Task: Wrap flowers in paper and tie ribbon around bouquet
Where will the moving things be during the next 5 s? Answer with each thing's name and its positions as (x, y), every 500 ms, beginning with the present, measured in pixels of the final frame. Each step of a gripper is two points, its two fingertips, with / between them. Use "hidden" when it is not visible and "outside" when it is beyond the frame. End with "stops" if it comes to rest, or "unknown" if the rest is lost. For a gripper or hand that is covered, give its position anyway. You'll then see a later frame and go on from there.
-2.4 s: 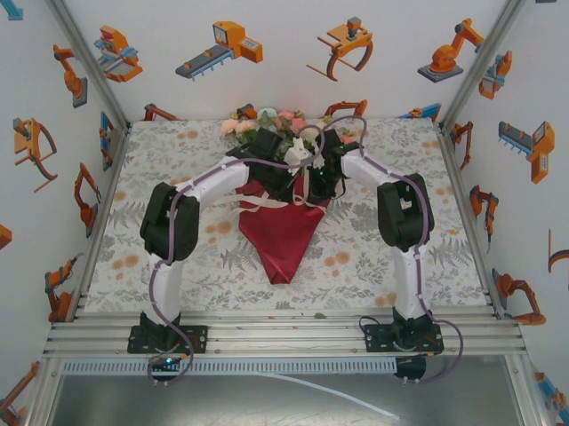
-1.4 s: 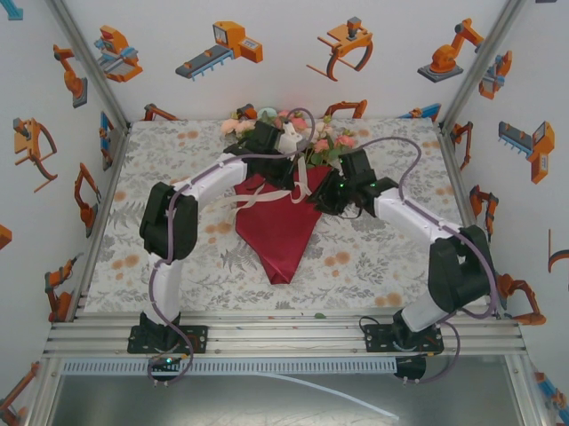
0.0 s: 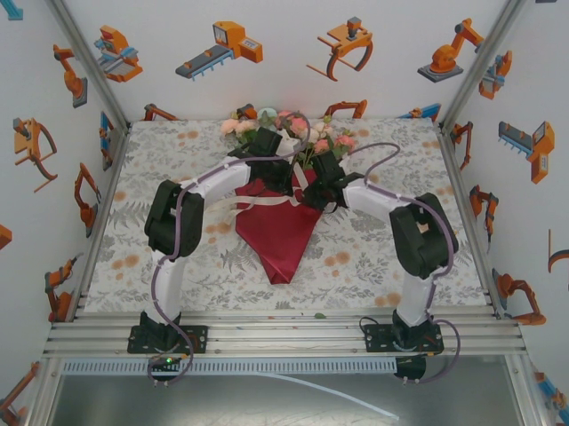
cream ribbon: (269, 200) (270, 201) (271, 202) (272, 203) (272, 202) (273, 203) (277, 205) (280, 208) (284, 212) (290, 217) (289, 220)
robot's left gripper: (296, 182)/(296, 182) (289, 187)/(291, 187) (251, 174)/(262, 171) (212, 212)/(217, 200) (210, 207)/(214, 194) (213, 203)/(215, 198) (190, 202)/(190, 202) (160, 215)/(160, 215) (132, 220)/(132, 220) (154, 210)/(160, 191) (195, 209)/(207, 191)
robot's right gripper: (313, 193)/(313, 193) (326, 197)/(326, 197) (325, 192)/(325, 192) (323, 194)/(323, 194) (323, 194)/(323, 194) (324, 195)/(324, 195) (343, 174)/(343, 174) (411, 174)/(411, 174) (466, 198)/(466, 198) (437, 185)/(445, 199) (326, 204)/(341, 202)

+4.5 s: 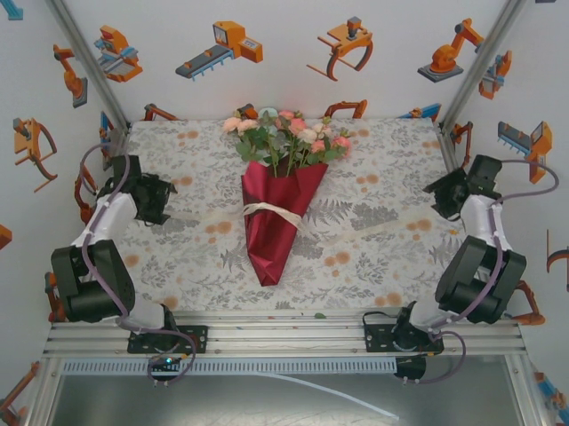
red wrapping paper: (278, 212) (277, 214) (277, 214) (277, 214) (277, 214) (277, 214) (275, 212) (278, 213) (306, 218) (317, 220) (317, 220)
cream ribbon: (290, 217) (289, 220) (287, 219) (286, 218) (284, 215) (283, 214) (278, 213) (276, 219) (291, 226) (297, 229) (297, 229)
robot's left gripper: (154, 210)/(160, 191) (195, 209)/(207, 190) (196, 200)/(215, 189) (196, 197)/(216, 190) (207, 191)/(226, 204) (232, 198)/(238, 203) (212, 190)/(212, 190) (145, 226)/(145, 226) (128, 241)/(128, 241) (176, 193)/(189, 183) (278, 204)/(293, 219)
robot's right gripper: (438, 185)/(446, 199) (328, 203)/(342, 200) (302, 231)/(314, 222) (301, 231)/(309, 224) (307, 224)/(307, 224) (306, 221)/(306, 221) (342, 212)/(342, 212) (391, 220)/(391, 220) (415, 219)/(415, 219) (391, 191)/(409, 203) (337, 214)/(349, 198)

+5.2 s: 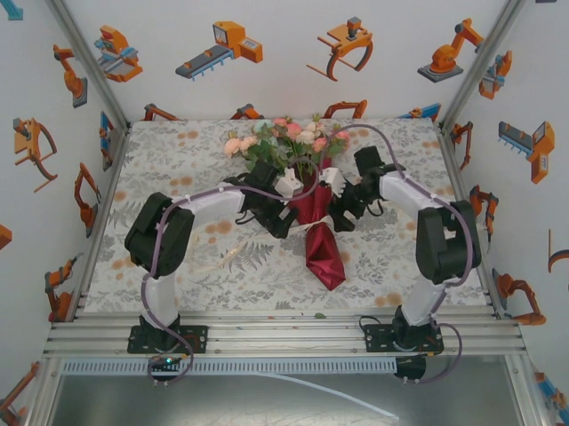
red wrapping paper: (317, 220) (316, 222) (300, 219) (297, 220) stops
cream ribbon: (297, 229) (299, 228) (289, 225) (281, 229) (272, 232) (270, 233) (270, 233) (272, 231) (291, 222) stops
robot's left gripper: (279, 210)/(293, 225) (291, 222)/(295, 228) (270, 212)/(270, 212) (241, 213)/(241, 213) (222, 199)/(240, 200) (214, 219)/(232, 228) (219, 234)/(236, 244) (229, 229)/(229, 229) (244, 178)/(244, 178) (270, 184)/(270, 184) (273, 186)/(273, 186)
robot's right gripper: (327, 221)/(335, 204) (325, 219)/(326, 216) (326, 219)/(326, 219) (346, 218)/(346, 218) (359, 213)/(372, 210) (343, 245)/(353, 235) (349, 250)/(350, 248) (343, 235)/(343, 235) (321, 189)/(321, 189) (300, 172)/(300, 172) (263, 173)/(270, 171)

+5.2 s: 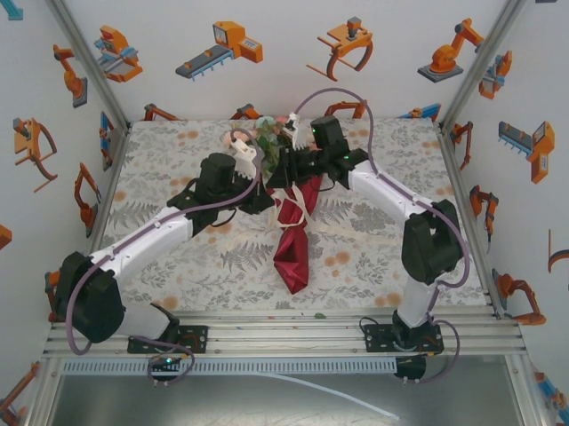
robot's left gripper: (274, 187)/(274, 187) (276, 193)/(276, 193) (272, 199)/(272, 199) (273, 199)/(273, 199) (276, 199)/(276, 199) (276, 198)/(276, 198) (267, 188)/(278, 192) (240, 182)/(253, 179) (262, 193)/(272, 191) (261, 179)/(261, 179) (262, 197)/(262, 197)
robot's right gripper: (267, 171)/(275, 170) (261, 177)/(272, 180) (264, 187)/(283, 185) (289, 190)/(303, 185) (277, 202)/(283, 187) (275, 198)/(276, 195) (279, 197)/(279, 197) (289, 215)/(289, 215) (291, 217)/(291, 217) (290, 195)/(290, 195) (285, 174)/(285, 174)

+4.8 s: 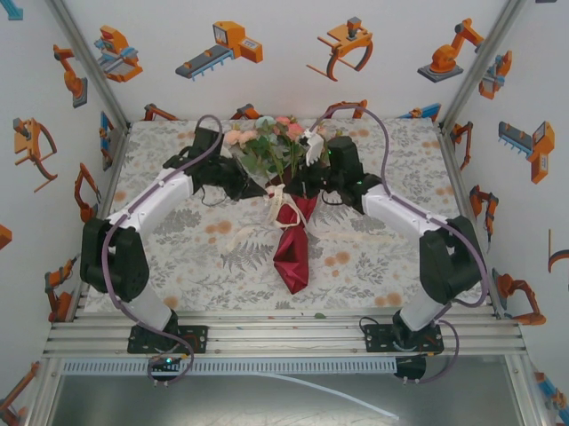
robot's left gripper: (257, 183)/(257, 183) (280, 213)/(280, 213) (280, 209)/(280, 209) (278, 207)/(278, 207) (277, 207)/(277, 207) (277, 207)/(277, 207) (282, 204)/(282, 204) (284, 206)/(284, 206) (283, 214)/(283, 214) stops
robot's right gripper: (284, 176)/(284, 176) (285, 174)/(285, 174) (281, 189)/(285, 188) (286, 186)/(296, 182) (296, 201)/(306, 198) (297, 202)/(297, 202) (288, 201)/(288, 201) (279, 203)/(283, 202) (299, 195)/(306, 193) (310, 209)/(311, 209) (303, 206)/(304, 206)

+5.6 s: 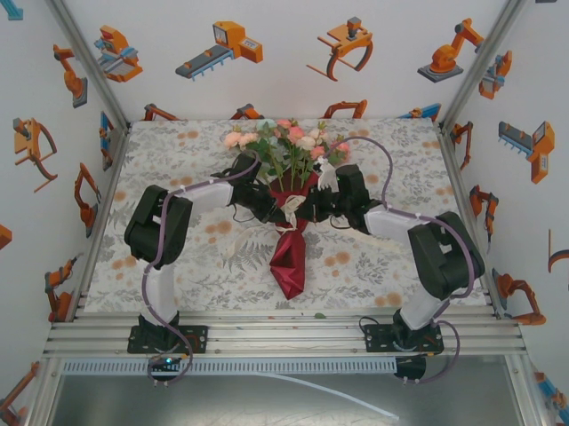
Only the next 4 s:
robot's left gripper: (283, 214)/(283, 214) (286, 214)/(286, 214) (293, 206)/(293, 206) (290, 211)/(291, 209) (278, 209)/(282, 205) (283, 212)/(290, 207) (288, 206)/(292, 203) (290, 205)/(290, 205) (287, 203)/(287, 203)

